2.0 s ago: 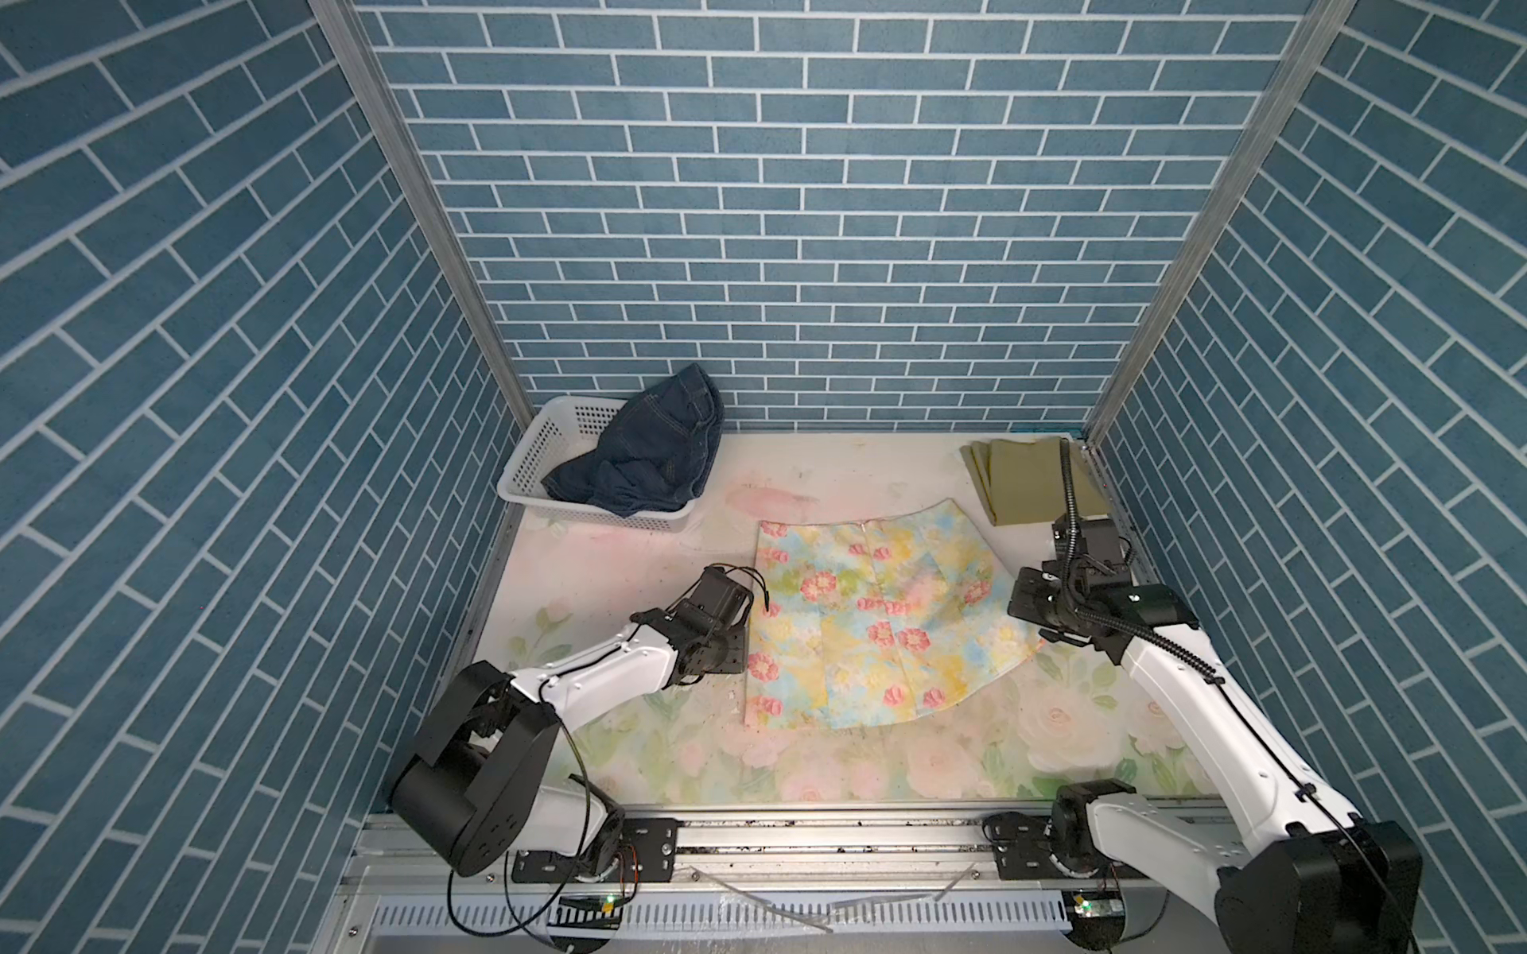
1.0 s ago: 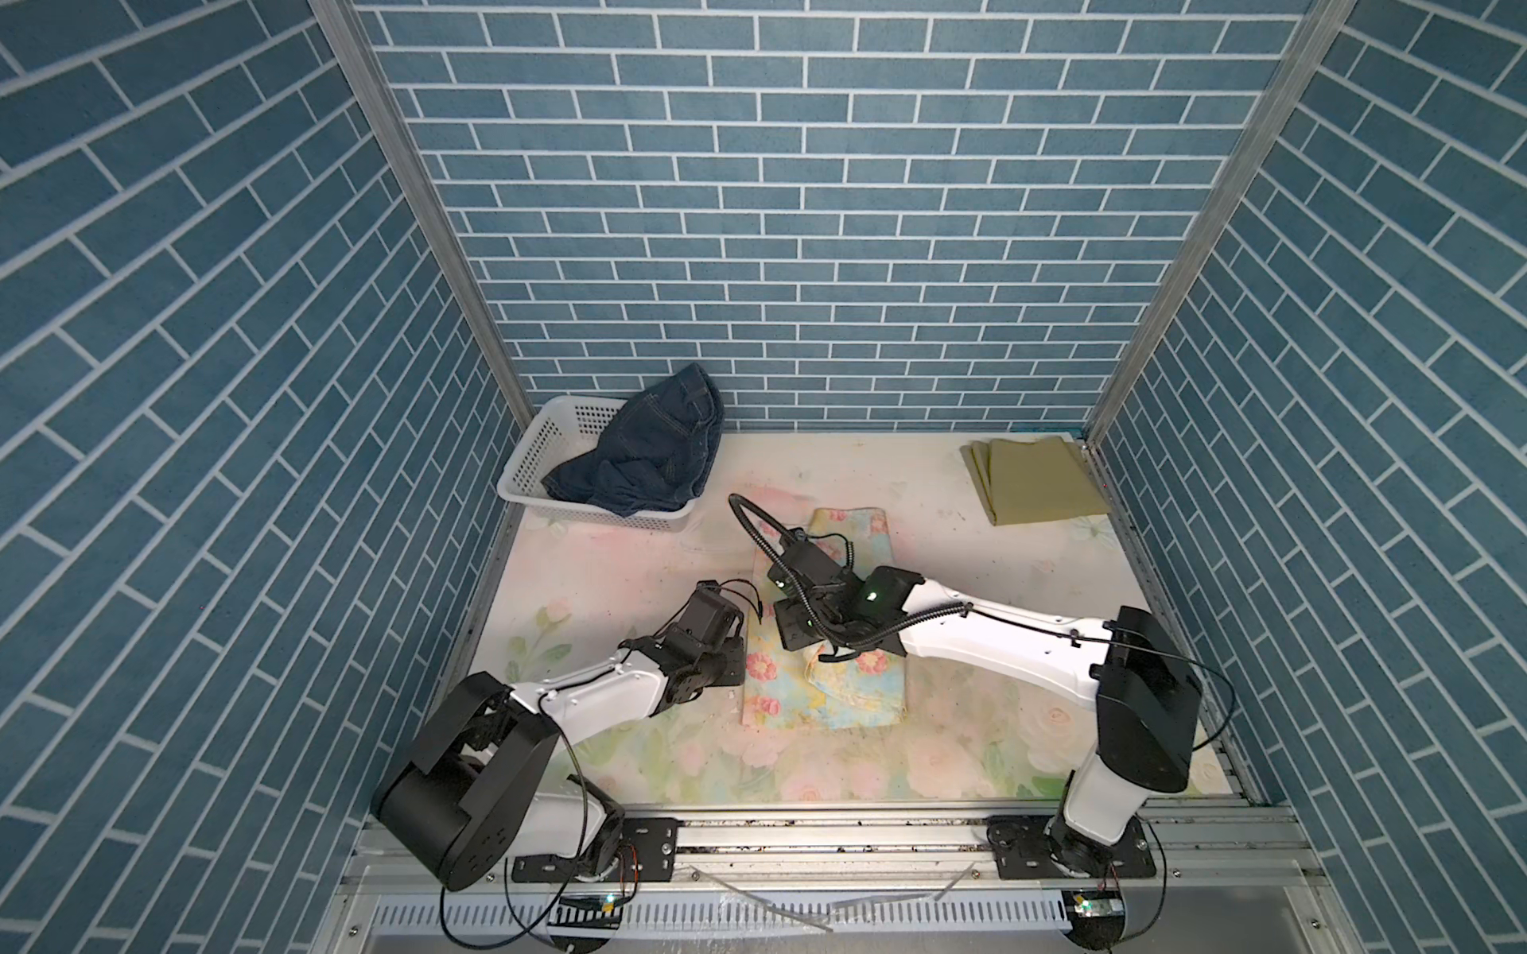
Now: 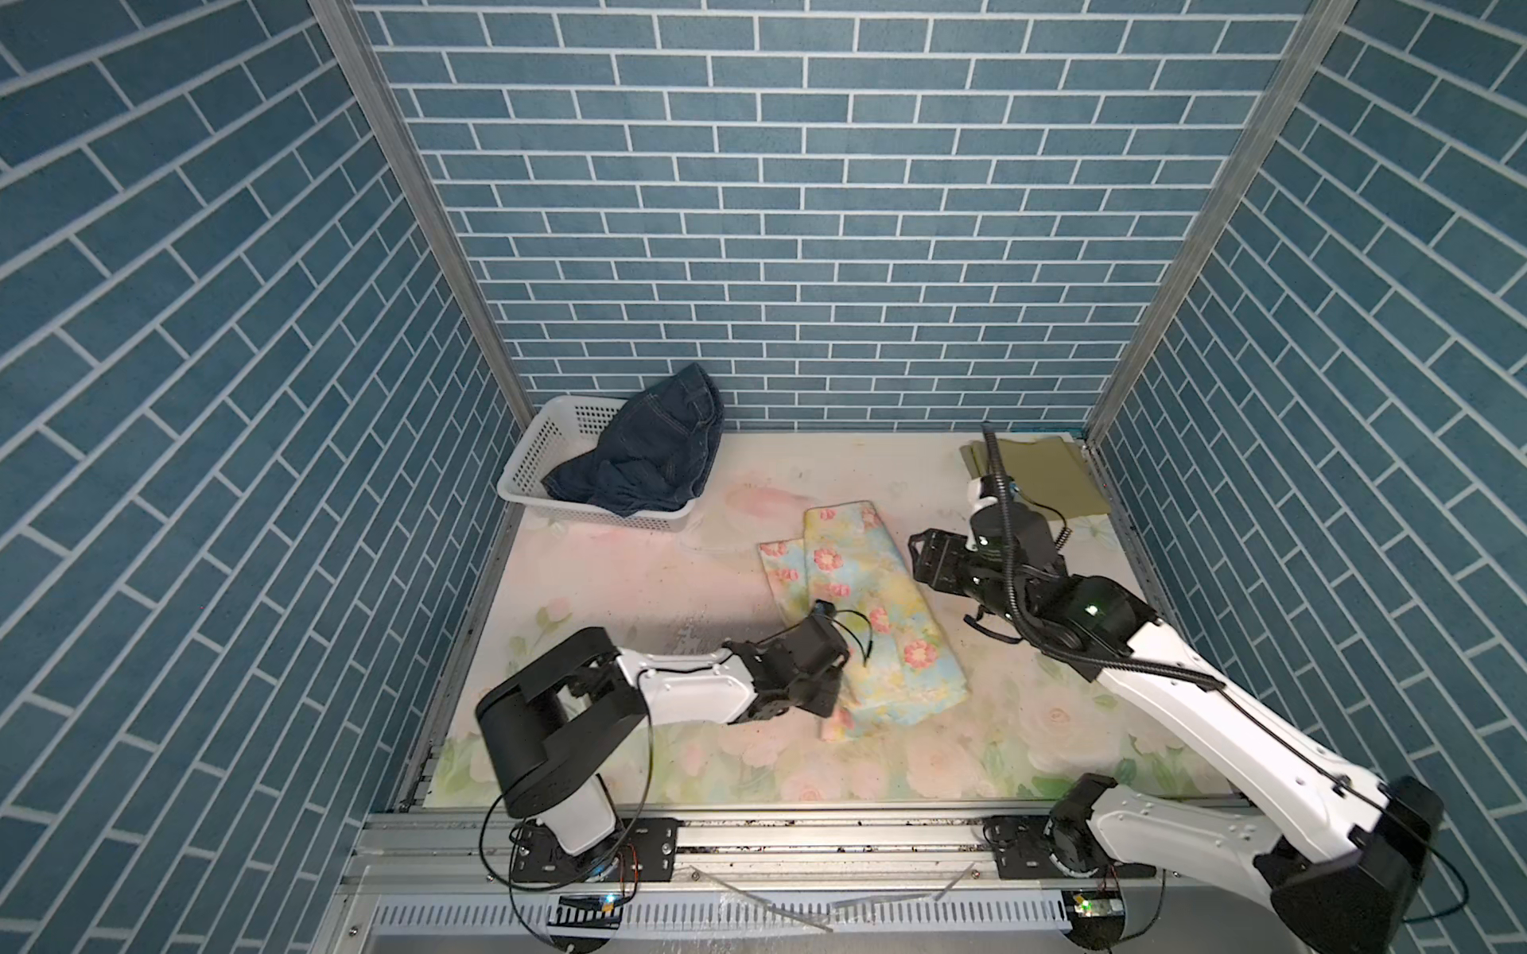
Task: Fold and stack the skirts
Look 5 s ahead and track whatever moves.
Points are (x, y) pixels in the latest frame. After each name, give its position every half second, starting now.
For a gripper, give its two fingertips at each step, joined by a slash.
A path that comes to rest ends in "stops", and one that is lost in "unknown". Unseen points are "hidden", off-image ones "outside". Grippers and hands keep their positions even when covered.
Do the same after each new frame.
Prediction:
robot's left gripper: (825, 684)/(828, 686) (803, 670)/(836, 685) (755, 597)/(789, 600) (766, 588)/(791, 592) (778, 587)/(780, 587) (766, 586)/(768, 587) (750, 624)/(752, 624) (715, 625)/(756, 628) (721, 586)/(758, 585) (742, 580)/(756, 580) (749, 576)/(750, 576)
robot's right gripper: (911, 540)/(956, 550) (936, 570)/(986, 581) (943, 632)/(990, 648) (955, 636)/(1000, 658) (961, 637)/(1004, 660) (951, 633)/(991, 657) (945, 571)/(982, 590) (959, 569)/(996, 586) (946, 620)/(983, 632) (925, 646)/(959, 655) (927, 652)/(954, 658)

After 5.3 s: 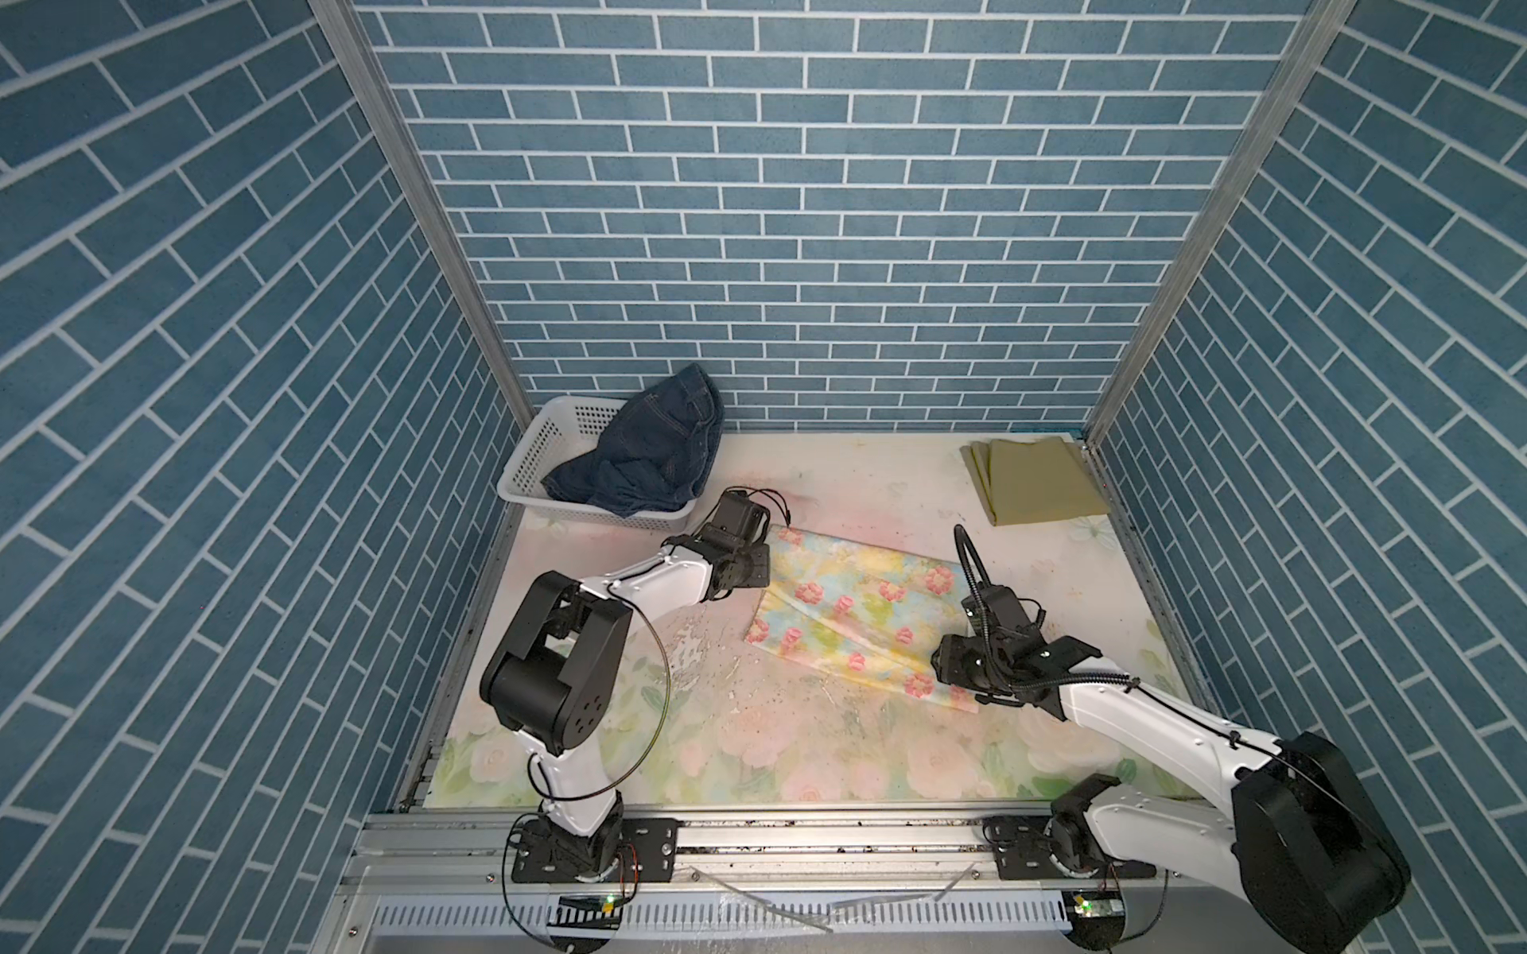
robot's left gripper: (750, 565)/(751, 565) (751, 566)/(752, 566) (756, 562)/(757, 562) (756, 577)/(757, 577) (759, 615)/(760, 615) (762, 582)/(763, 582) (756, 594)/(757, 594) (741, 616)/(761, 618) (748, 589)/(786, 593) (755, 598)/(788, 602) (771, 596)/(786, 597)
robot's right gripper: (932, 660)/(960, 667) (938, 669)/(938, 670) (954, 623)/(955, 623) (987, 616)/(988, 617) (987, 682)/(988, 683) (991, 660)/(992, 661) (987, 678)/(988, 678) (974, 697)/(1003, 708) (960, 667)/(999, 684) (952, 656)/(991, 674) (948, 655)/(985, 673)

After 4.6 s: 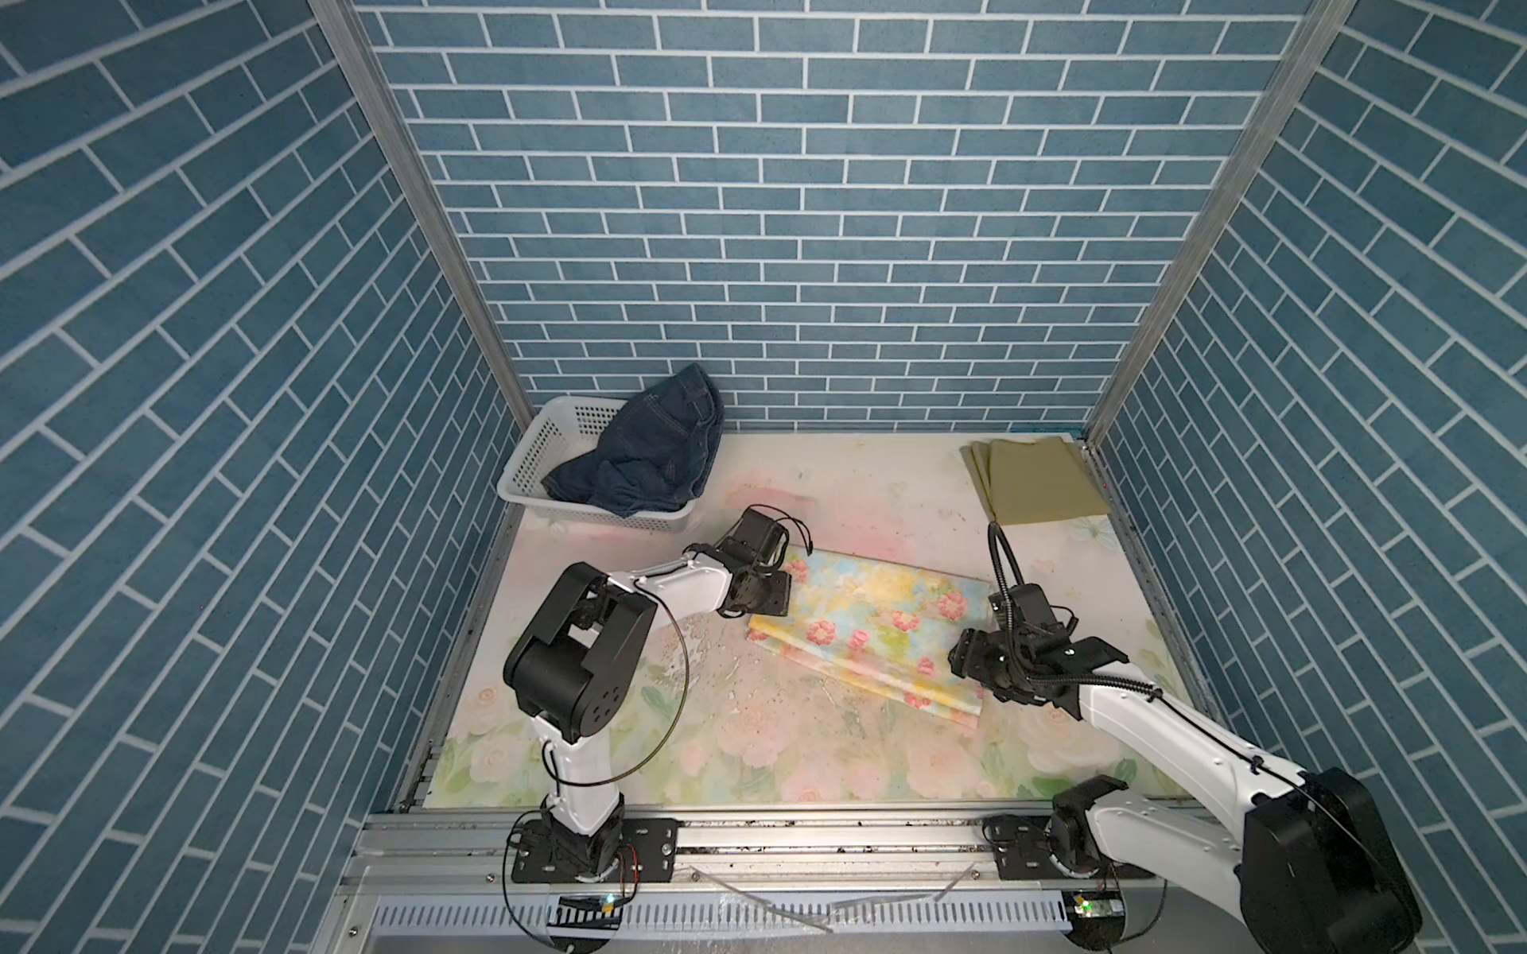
pastel floral skirt: (880, 627) (885, 627) (871, 630) (859, 635) (854, 637) (845, 643) (833, 650) (823, 655) stops
robot's left gripper: (757, 598)/(787, 601) (782, 595)/(785, 595) (764, 606)/(766, 607) (724, 626)/(757, 627) (733, 618)/(762, 618) (738, 621)/(751, 622) (735, 633)/(737, 633) (713, 614)/(715, 614) (681, 670)/(714, 674) (680, 669)/(719, 670) (685, 688)/(725, 677)
robot's right gripper: (951, 656)/(989, 674) (947, 654)/(985, 672) (951, 649)/(990, 666) (943, 642)/(981, 656) (935, 641)/(973, 654) (939, 630)/(977, 643) (943, 636)/(981, 648) (940, 655)/(976, 666) stops

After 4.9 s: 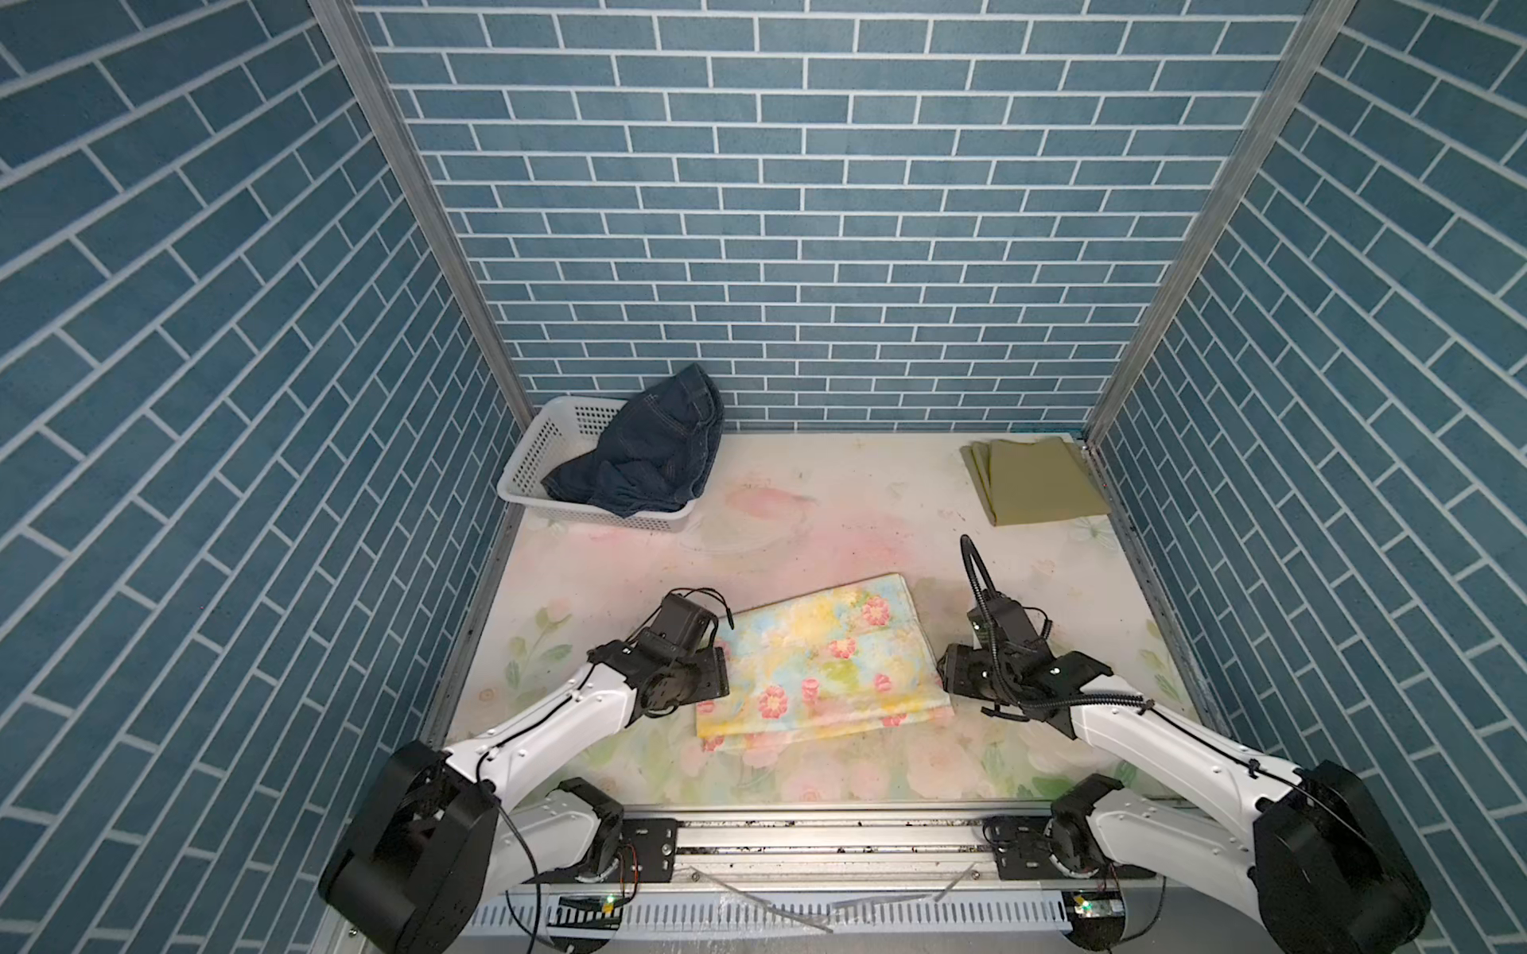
robot's left gripper: (685, 685)/(726, 676) (704, 682)/(738, 670) (719, 678)/(748, 668) (713, 679)/(746, 668) (714, 677)/(747, 666) (715, 673)/(749, 663) (699, 679)/(735, 667) (710, 678)/(744, 669) (726, 675)/(727, 674) (705, 624)/(707, 624) (777, 602)/(778, 602)
robot's right gripper: (938, 667)/(966, 672) (931, 660)/(957, 665) (922, 658)/(947, 663) (936, 650)/(962, 657) (932, 649)/(943, 651) (934, 645)/(935, 645) (935, 643)/(936, 643) (935, 642)/(936, 642) (941, 646)/(942, 646) (909, 649)/(910, 649) (902, 633)/(926, 640)

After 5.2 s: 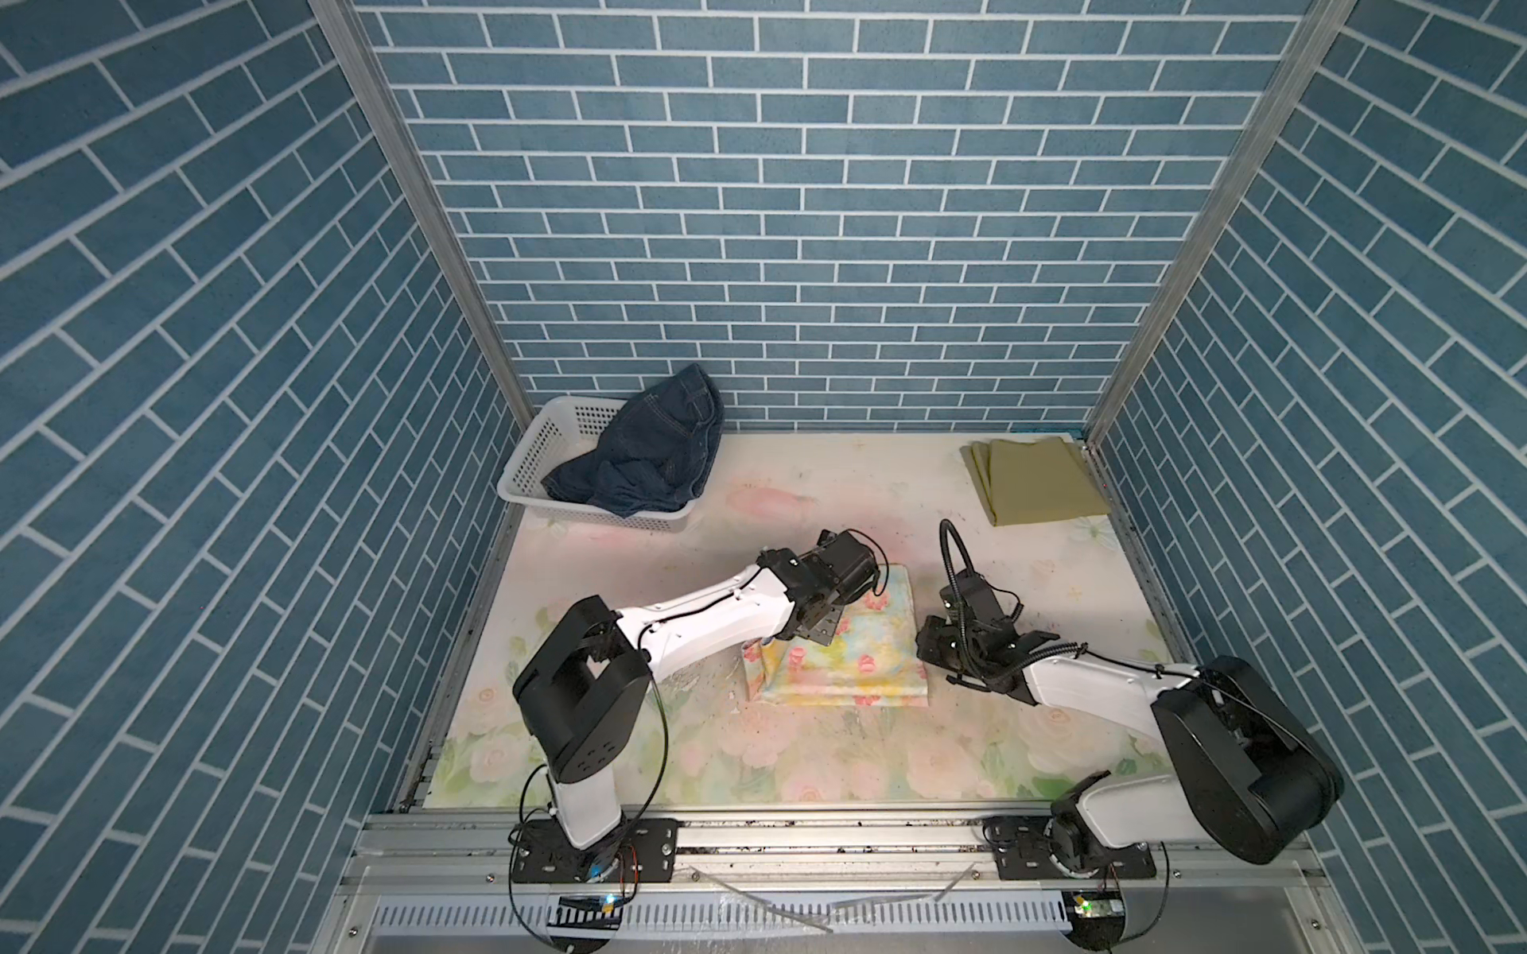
pastel floral skirt: (840, 642) (847, 644) (848, 637) (842, 629) (849, 628) (871, 632) stops
robot's left gripper: (801, 613)/(803, 614) (832, 614)/(834, 615) (824, 588)/(826, 588) (770, 568)/(772, 569) (846, 600)/(848, 601) (880, 613)/(921, 624) (857, 567)/(902, 581) (825, 595)/(856, 619) (842, 603)/(865, 636) (854, 591)/(867, 632) (862, 596)/(869, 633)
robot's right gripper: (916, 638)/(926, 642) (893, 625)/(894, 625) (905, 630)/(915, 634) (914, 623)/(938, 633) (920, 632)/(943, 642) (927, 641)/(951, 652) (922, 646)/(953, 654) (901, 655)/(931, 659) (905, 642)/(936, 645) (915, 626)/(949, 626) (923, 626)/(958, 626)

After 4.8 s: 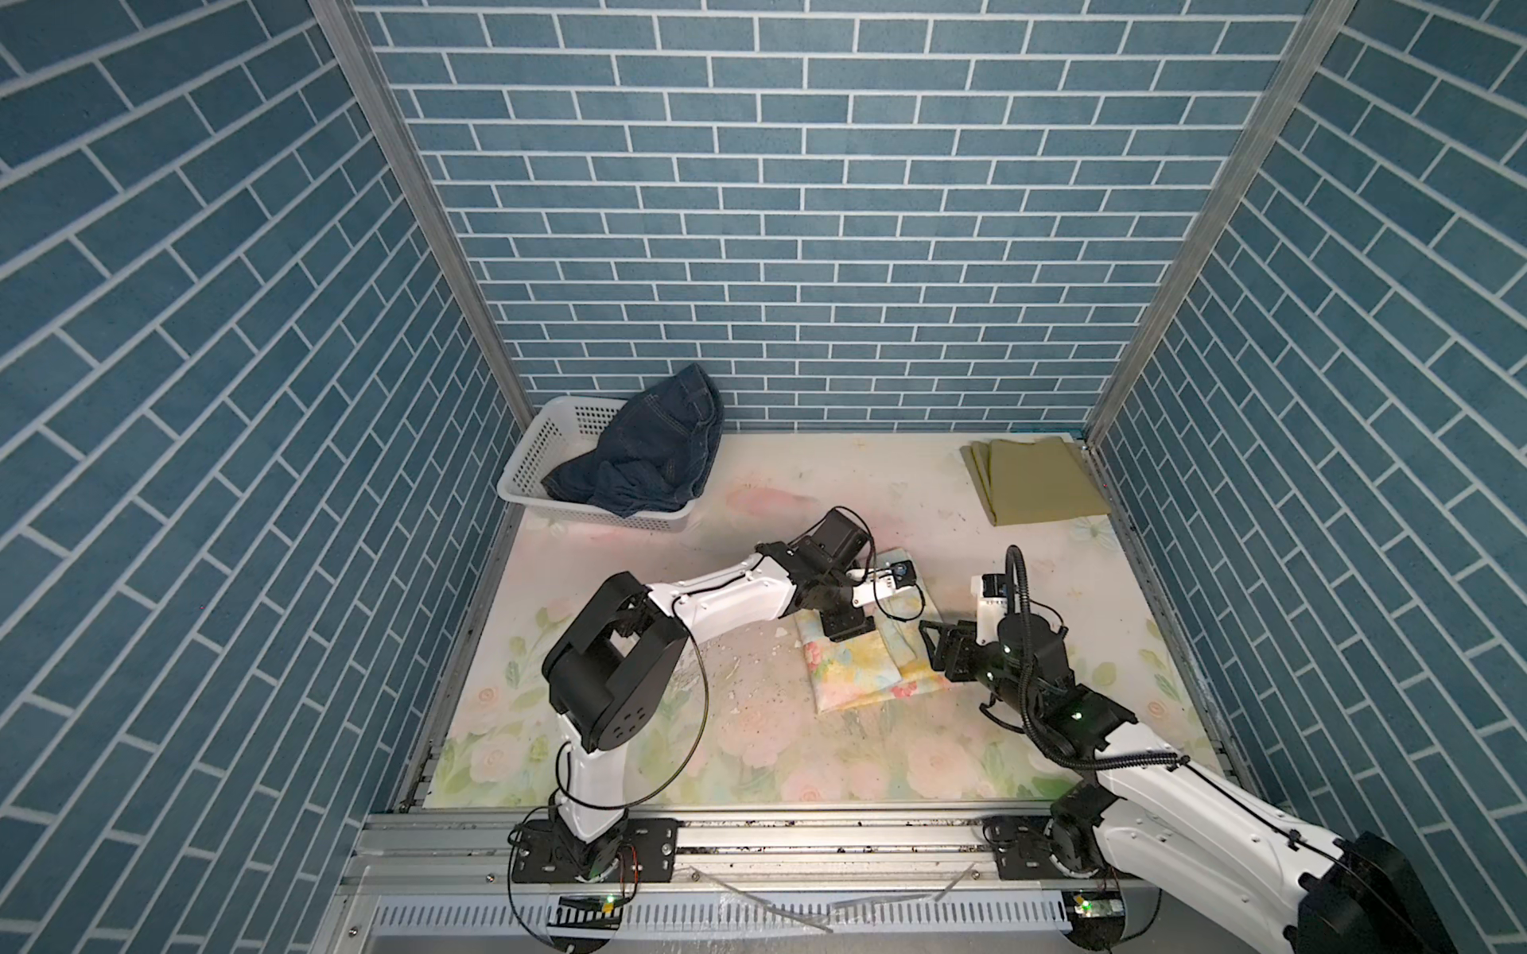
pastel floral skirt: (871, 632) (871, 632) (869, 630) (848, 623) (838, 620) (837, 620) (836, 621) (839, 621) (849, 619) (857, 618) (861, 618)
robot's left gripper: (863, 592)/(872, 629) (867, 607)/(868, 612) (869, 574)/(871, 579) (783, 564)/(787, 568) (721, 540)/(749, 553) (689, 536)/(728, 539) (686, 571)/(725, 572) (705, 572)/(743, 576) (750, 571)/(789, 581) (801, 592)/(838, 606) (810, 601)/(843, 611)
robot's right gripper: (920, 625)/(955, 625) (925, 629)/(960, 628) (905, 635)/(936, 632) (910, 627)/(942, 622) (909, 636)/(941, 632) (864, 628)/(898, 621) (833, 645)/(846, 642) (846, 616)/(847, 616) (871, 599)/(873, 599) (878, 603)/(879, 603) (876, 598)/(901, 600)

